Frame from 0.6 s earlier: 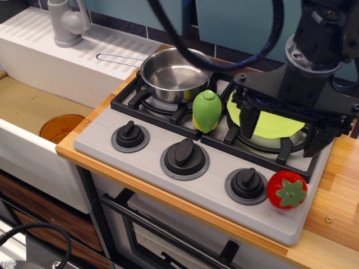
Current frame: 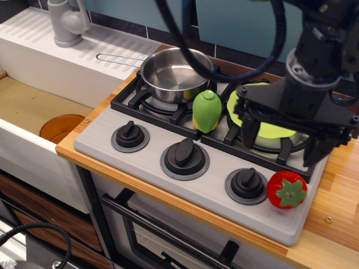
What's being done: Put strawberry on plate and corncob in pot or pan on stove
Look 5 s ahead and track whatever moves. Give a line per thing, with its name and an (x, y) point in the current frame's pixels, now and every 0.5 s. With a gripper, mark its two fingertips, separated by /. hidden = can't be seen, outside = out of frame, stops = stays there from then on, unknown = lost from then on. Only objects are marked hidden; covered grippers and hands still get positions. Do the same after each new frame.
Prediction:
red toy strawberry: (287, 190) (291, 193) (295, 196) (297, 195) (315, 178) (316, 126) (299, 80) (280, 81) (279, 92) (282, 88) (282, 88)
black robot gripper: (247, 147)/(307, 166) (255, 165)/(313, 183) (262, 183)/(319, 201) (270, 197)/(322, 211) (286, 182)/(337, 196) (287, 133)/(337, 146) (274, 89)/(320, 100) (257, 88)/(301, 98) (260, 94)/(309, 106) (268, 86)/(320, 101) (257, 73)/(307, 89)

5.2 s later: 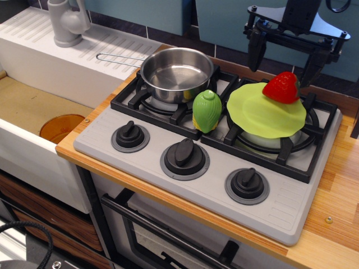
red toy strawberry: (282, 88) (282, 88) (282, 88) (282, 88) (280, 86) (278, 83) (276, 81) (270, 83) stops
green and yellow toy corncob: (206, 112) (206, 112) (206, 112) (206, 112) (206, 112) (206, 112) (206, 112) (206, 113) (207, 98) (189, 45) (184, 42)
black robot gripper: (253, 71)/(303, 86) (230, 51)/(282, 70) (207, 59)/(256, 76) (184, 66)/(229, 82) (180, 80)/(225, 95) (182, 96)/(228, 110) (183, 112)/(230, 125) (186, 121)/(224, 132) (187, 108)/(223, 116) (170, 52)/(205, 61) (168, 45)/(205, 55)

